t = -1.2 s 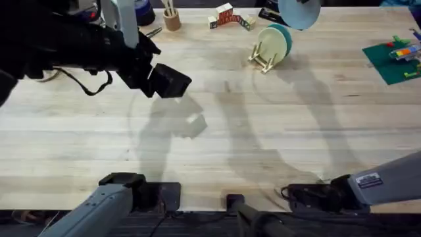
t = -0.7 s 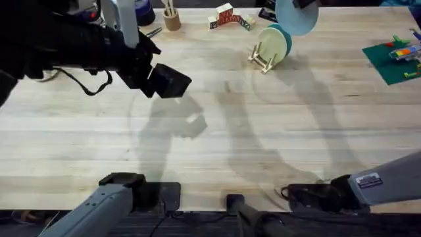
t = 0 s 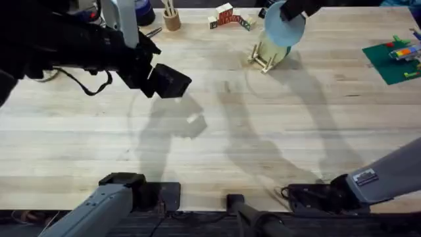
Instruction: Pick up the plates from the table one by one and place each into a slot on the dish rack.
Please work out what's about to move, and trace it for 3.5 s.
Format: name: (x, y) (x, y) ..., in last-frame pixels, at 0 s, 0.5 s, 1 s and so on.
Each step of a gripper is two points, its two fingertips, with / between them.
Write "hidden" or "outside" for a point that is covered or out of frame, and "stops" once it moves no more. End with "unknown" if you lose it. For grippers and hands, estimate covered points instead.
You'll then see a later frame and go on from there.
light blue plate: (285, 24) (276, 34) (272, 38) (269, 42) (267, 49) stops
robot's right gripper: (284, 17)/(284, 17) (276, 27)/(276, 27) (270, 32)/(270, 32) (268, 35)/(269, 35) (267, 36)/(270, 34) (273, 28)/(281, 22) (296, 27)/(329, 1) (287, 52)/(318, 33)

